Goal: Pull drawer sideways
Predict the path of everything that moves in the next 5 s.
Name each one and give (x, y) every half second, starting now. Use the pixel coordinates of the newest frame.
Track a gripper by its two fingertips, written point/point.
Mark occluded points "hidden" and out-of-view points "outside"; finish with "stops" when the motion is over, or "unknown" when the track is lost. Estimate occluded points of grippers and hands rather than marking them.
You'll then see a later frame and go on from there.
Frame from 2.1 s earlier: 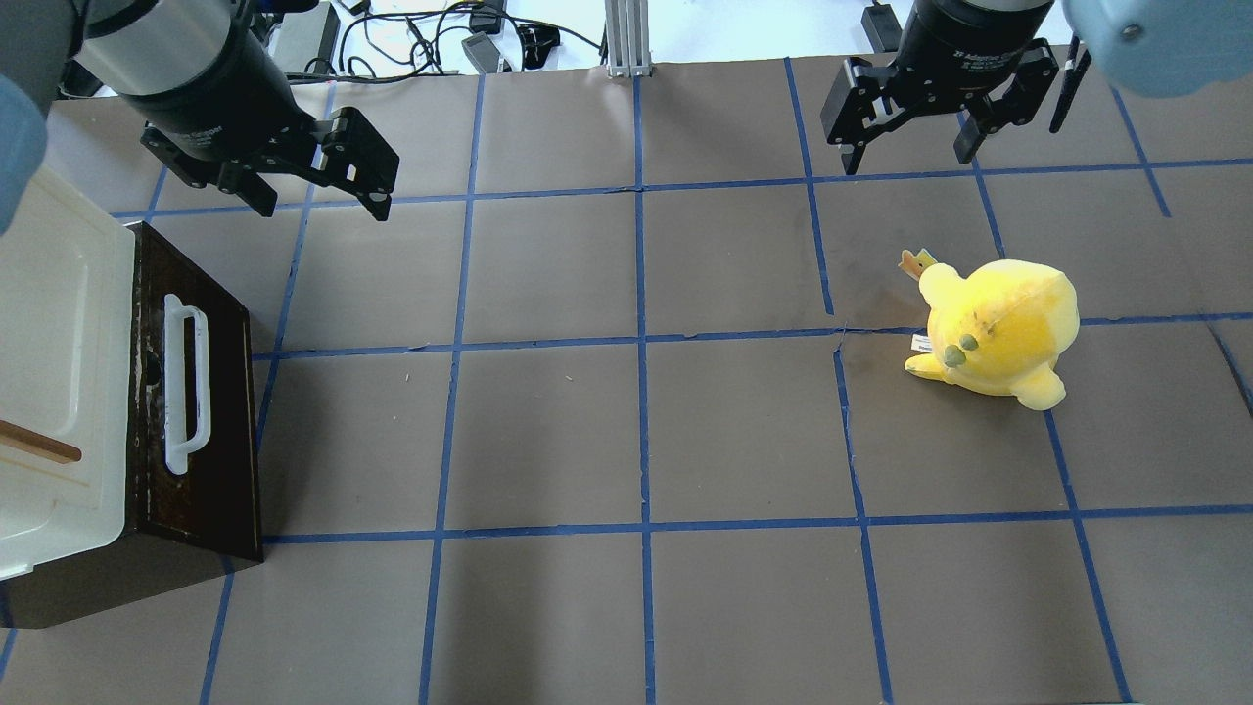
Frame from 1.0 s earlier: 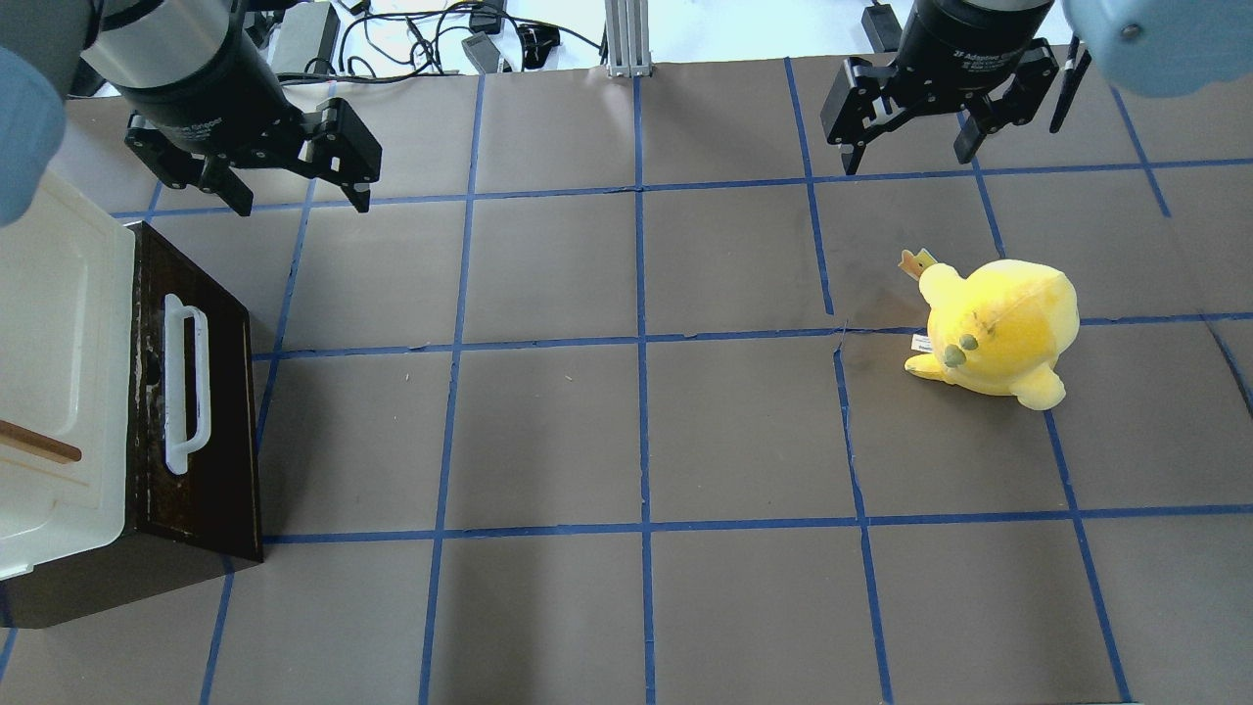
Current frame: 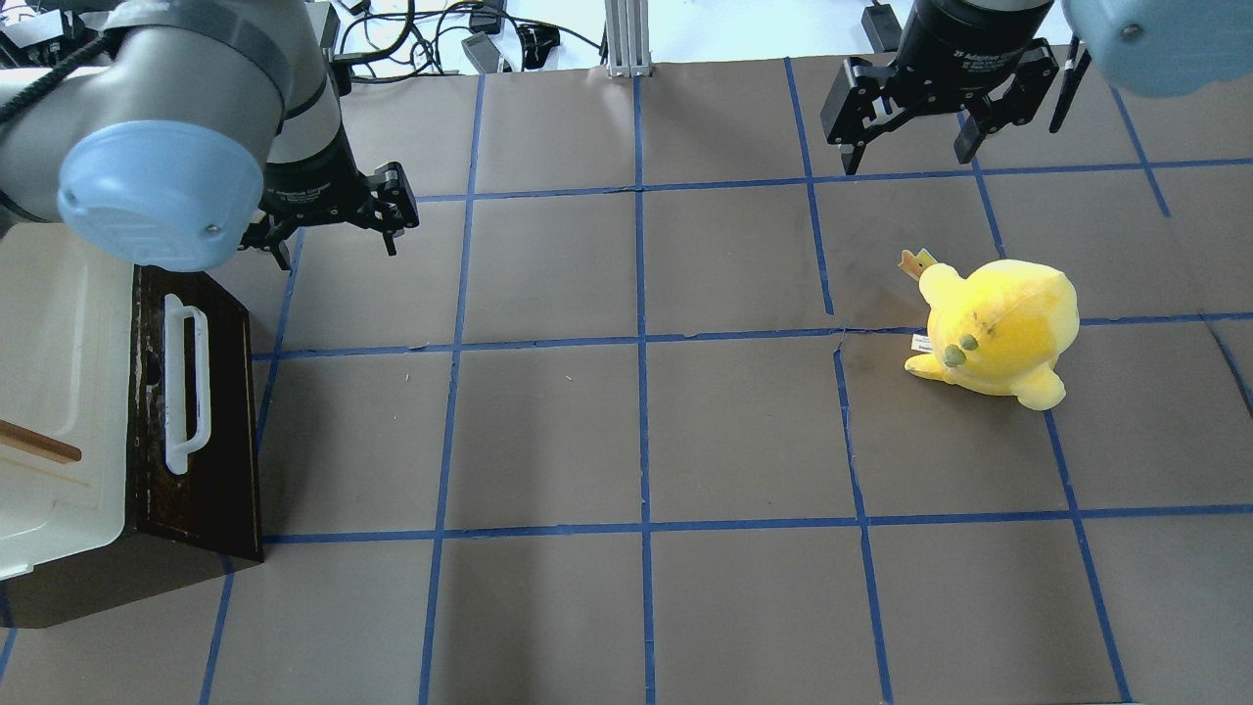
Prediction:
robot's left gripper: (292, 246)/(388, 232) (292, 302)/(381, 290) (259, 331)/(341, 342) (241, 348)/(318, 373) (206, 336)/(279, 369) (191, 326)/(258, 366) (187, 337)/(251, 376) (172, 346)/(236, 386) (169, 351)/(229, 388) (172, 356)/(218, 386) (173, 357)/(214, 383)

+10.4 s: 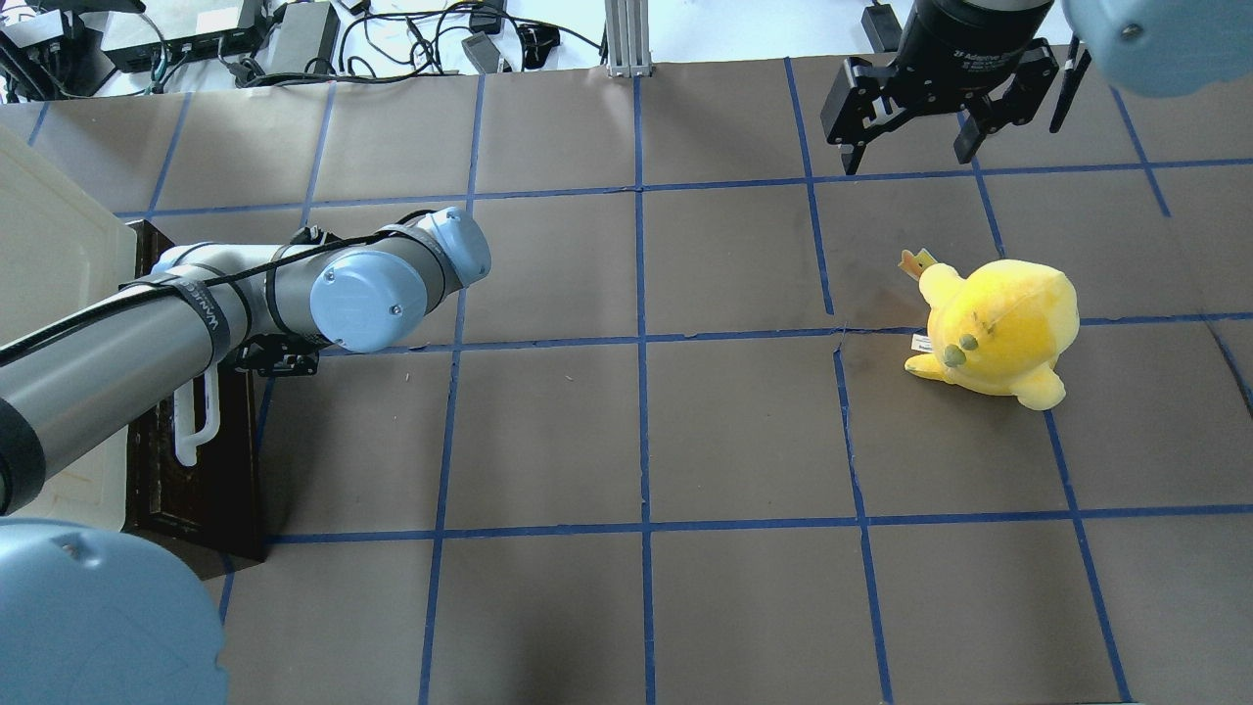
dark wooden drawer with white handle: (196, 388) (199, 386) (203, 384) (207, 381) (212, 380) (218, 380) (222, 380) (225, 378) stops
robot's left gripper: (196, 357)/(212, 367) (210, 352)/(226, 362) (219, 349)/(235, 359) (240, 344)/(256, 354) (254, 342)/(270, 352) (271, 336)/(287, 346) (282, 339)/(299, 348) (288, 337)/(306, 347) (297, 329)/(315, 339) (304, 325)/(324, 337) (290, 299)/(350, 336)

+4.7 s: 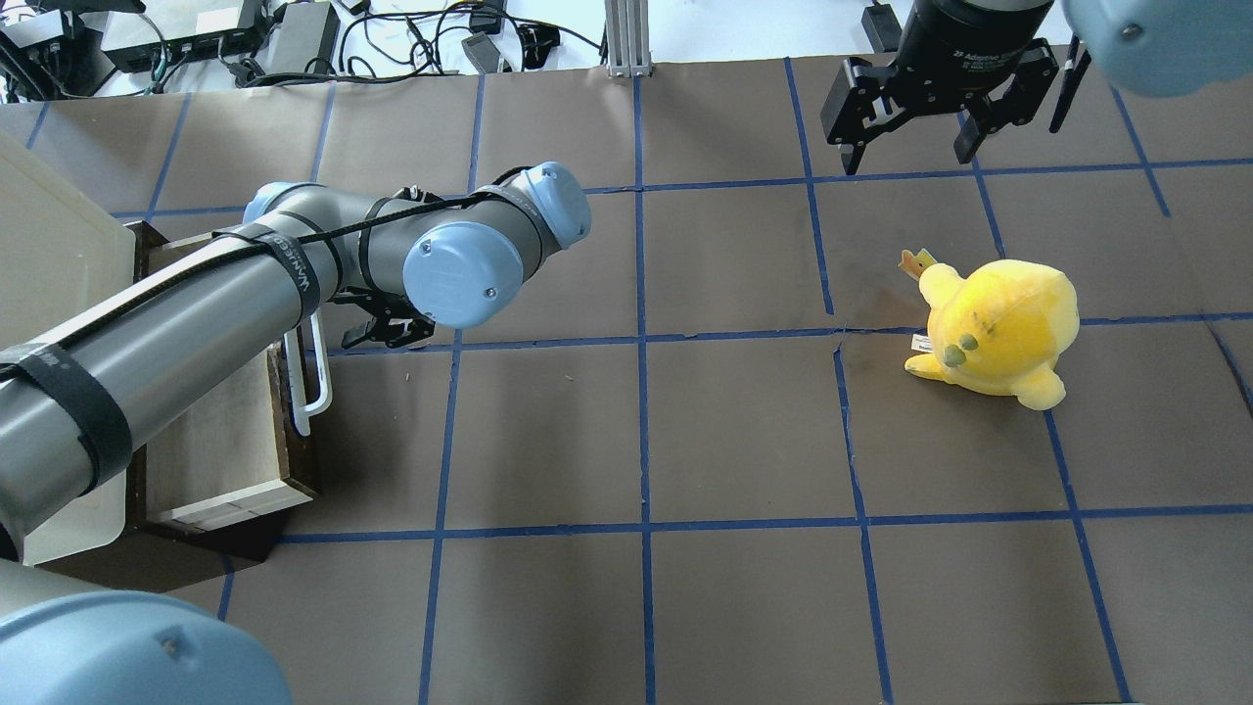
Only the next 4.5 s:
robot's left gripper: (300, 319)/(329, 336) (294, 283)/(365, 325) (328, 245)/(415, 278) (318, 234)/(421, 249) (277, 212)/(377, 223) (285, 204)/(383, 209) (271, 204)/(373, 208) (267, 209)/(369, 212) stops

